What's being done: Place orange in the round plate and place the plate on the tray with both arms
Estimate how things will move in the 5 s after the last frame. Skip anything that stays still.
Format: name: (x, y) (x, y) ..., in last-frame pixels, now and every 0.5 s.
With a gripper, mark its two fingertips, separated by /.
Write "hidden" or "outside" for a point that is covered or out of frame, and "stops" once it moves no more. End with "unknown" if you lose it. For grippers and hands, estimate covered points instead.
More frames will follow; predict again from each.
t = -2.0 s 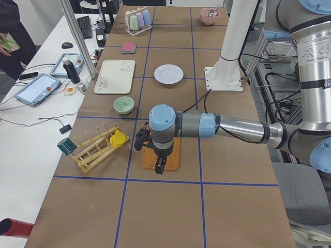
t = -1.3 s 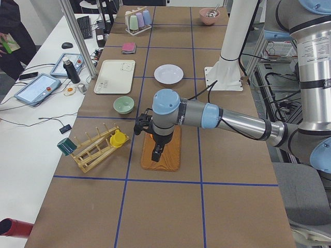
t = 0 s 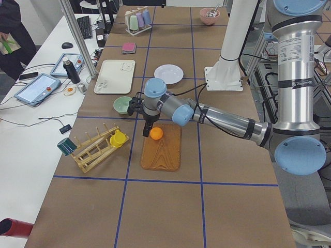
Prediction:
orange: (156, 133) (156, 133) (156, 134) (157, 134) (159, 134) (160, 131) (161, 114) (161, 88) (161, 69) (163, 71) (165, 72)
robot's left gripper: (147, 135)/(152, 121) (154, 135)/(158, 122) (153, 139)/(157, 127) (154, 140)/(157, 128) (156, 141)/(159, 129) (157, 138)/(160, 129) (156, 113)/(158, 104) (156, 82)/(157, 74) (161, 76)/(161, 69) (166, 78)/(166, 72) (163, 72)/(163, 64)

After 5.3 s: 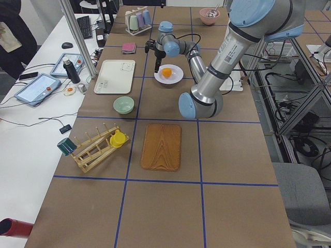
orange: (167, 73) (166, 73) (166, 73) (165, 73) (165, 73) (165, 73) (165, 73) (165, 74) (164, 74) (163, 75) (158, 70)
white round plate: (169, 74) (169, 74) (169, 74) (169, 74) (169, 74) (169, 74) (168, 74) (168, 75) (167, 75) (166, 75) (162, 70)
robot's left gripper: (155, 75)/(158, 66) (135, 100)/(142, 91) (130, 141)/(140, 129) (134, 159)/(144, 144) (137, 161)/(146, 146) (140, 162)/(149, 147) stops
robot's right gripper: (163, 11)/(162, 8) (161, 19)/(163, 19) (167, 30)/(171, 32) (177, 41)/(181, 45) (181, 53)/(184, 58) (180, 59)/(183, 62) (176, 66)/(179, 69) (174, 69)/(177, 71) (173, 70)/(176, 72) (173, 72)/(174, 72) (170, 68)/(171, 68)

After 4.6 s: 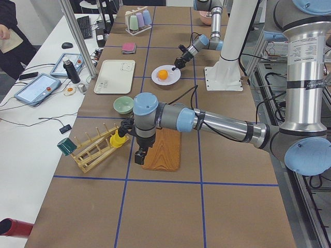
orange: (162, 75) (157, 69) (144, 68) (129, 69) (115, 69) stops
white round plate: (166, 75) (161, 70) (149, 69) (135, 68) (121, 68) (120, 70) stops
robot's left gripper: (141, 163)/(150, 148) (142, 164)/(150, 148) (146, 165)/(153, 149) (150, 163)/(156, 147) (150, 163)/(156, 146) (150, 162)/(156, 145) (150, 162)/(155, 145) (150, 163)/(156, 146) stops
robot's right gripper: (173, 72)/(174, 72) (169, 67)/(170, 67) (160, 58)/(160, 58) (144, 58)/(144, 59) (130, 65)/(130, 65) (128, 67)/(129, 68) (131, 64)/(136, 66) (137, 59)/(143, 55) (140, 38)/(142, 32) (149, 16)/(148, 10) (163, 4)/outside

